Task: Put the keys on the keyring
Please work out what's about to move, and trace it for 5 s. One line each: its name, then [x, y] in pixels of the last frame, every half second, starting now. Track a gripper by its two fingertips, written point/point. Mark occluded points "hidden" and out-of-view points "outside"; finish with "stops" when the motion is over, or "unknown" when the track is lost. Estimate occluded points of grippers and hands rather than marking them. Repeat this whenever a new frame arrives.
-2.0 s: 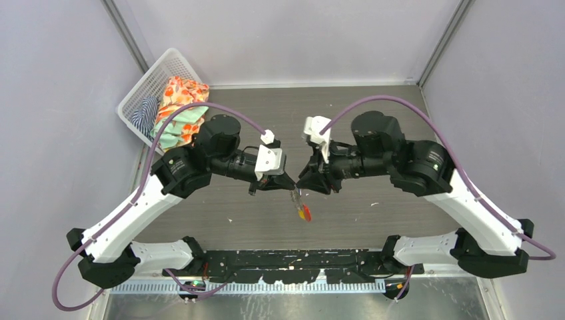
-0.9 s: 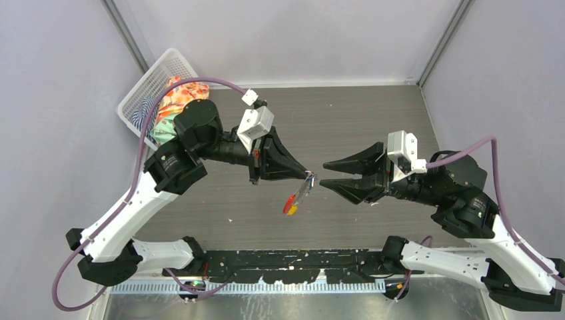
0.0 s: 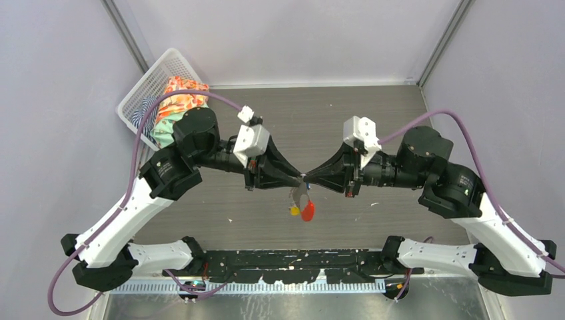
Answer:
metal keyring with red handle: [303, 201] [300, 197] [296, 201] [299, 205] [299, 195] [312, 192] [305, 197] [298, 200] stops
key with yellow tag: [294, 210] [298, 203] [303, 209] [310, 217] [299, 207] [320, 204] [314, 206] [298, 214] [298, 213] [303, 212] [307, 216]
robot's right gripper: [305, 175]/[305, 175] [304, 176]/[304, 176] [300, 180]/[300, 180] [300, 182]/[300, 182] [308, 193]/[310, 176] [332, 186]/[335, 167] [311, 181]/[312, 173] [319, 187]/[321, 170] [307, 179]/[307, 174] [303, 175]/[303, 175] [304, 180]/[304, 180]

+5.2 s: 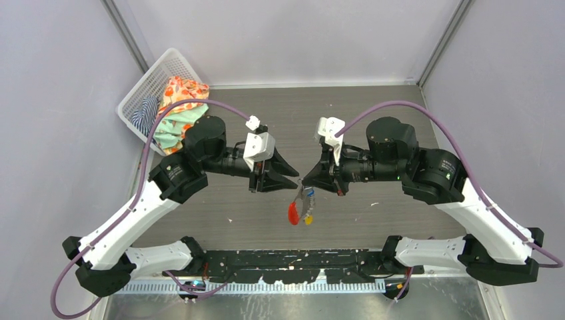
metal keyring with red handle: [299, 204] [293, 203] [293, 200] [296, 192] [299, 185] [304, 190] [296, 188] [294, 178] [298, 169] [313, 171] hidden
key with blue tag: [310, 193] [306, 192] [304, 190] [304, 181] [304, 172] [303, 169] [302, 173] hidden hidden hidden hidden
key with yellow tag: [308, 218] [302, 216] [296, 202] [294, 198] [291, 196] [292, 201] [295, 210] [296, 203] [299, 193] [320, 195] hidden
robot's left gripper: [299, 175]/[298, 185] [297, 181]/[297, 185] [297, 182]/[297, 183] [297, 170]/[297, 170] [298, 171]/[298, 171] [297, 173]/[297, 174] [296, 171]/[296, 172] [292, 154]/[293, 155] [293, 154]/[293, 155] [270, 137]/[289, 160] [224, 120]/[247, 127]
robot's right gripper: [303, 180]/[303, 180] [300, 182]/[300, 182] [299, 182]/[299, 182] [312, 186]/[318, 171] [300, 176]/[304, 169] [301, 173]/[302, 170] [307, 184]/[318, 164] [295, 189]/[312, 169] [297, 172]/[298, 171] [315, 170]/[317, 167] [326, 148]/[328, 146]

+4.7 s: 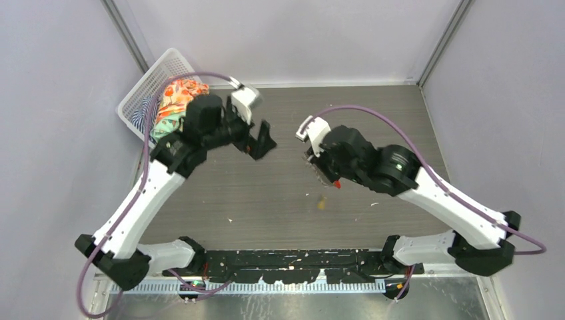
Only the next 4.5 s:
metal keyring with red handle: [322, 171] hidden [320, 136] [313, 149] [307, 160] stops
key with yellow tag: [321, 202] hidden hidden [328, 145] [328, 146] [326, 148] stops
robot's left gripper: [254, 125]/[275, 142] [215, 131]/[238, 139] [203, 139]/[226, 146] [204, 135]/[227, 141] [204, 132]/[228, 138] [209, 147]/[231, 152] [206, 157]/[228, 159] [202, 155]/[224, 157] [199, 149]/[222, 150] [199, 152]/[222, 153]
robot's right gripper: [320, 163]/[321, 161] [326, 138]/[327, 137] [313, 139]/[313, 138] [304, 148]/[304, 146] [286, 174]/[295, 153] [354, 128]/[380, 133] [390, 142]/[413, 155] [384, 150]/[406, 161] [377, 149]/[400, 157] [376, 149]/[399, 157]

